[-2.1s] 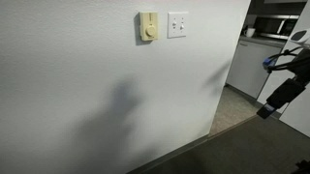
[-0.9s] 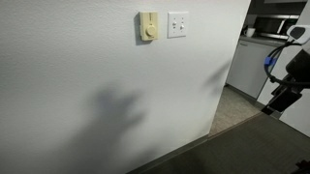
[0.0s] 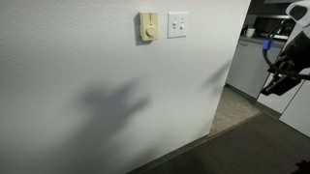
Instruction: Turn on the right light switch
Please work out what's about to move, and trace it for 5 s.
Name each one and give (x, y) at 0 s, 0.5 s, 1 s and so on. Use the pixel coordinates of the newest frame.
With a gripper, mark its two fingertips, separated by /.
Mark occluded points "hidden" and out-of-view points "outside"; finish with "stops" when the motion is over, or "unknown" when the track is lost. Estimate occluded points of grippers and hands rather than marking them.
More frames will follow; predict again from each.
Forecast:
gripper: (270, 72)/(264, 92) (259, 64)/(254, 83) (244, 53)/(242, 73) (232, 42)/(235, 62) (231, 42)/(234, 63) (227, 42)/(230, 63) (218, 37)/(221, 57) (207, 30)/(211, 49) (197, 32)/(203, 49) (195, 12)/(198, 31) (192, 14)/(195, 34)

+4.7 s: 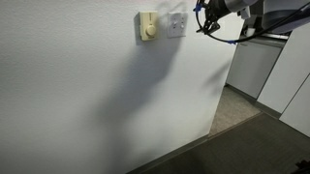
gripper: (194, 12)/(197, 31) (188, 23)/(192, 42) (184, 39)/(189, 56) (182, 33)/(188, 50) (183, 25)/(188, 42) (182, 29)/(188, 46) (182, 29)/(187, 46) (182, 29)/(187, 46) (180, 38)/(185, 54) (183, 38)/(188, 54) (182, 34)/(188, 49)

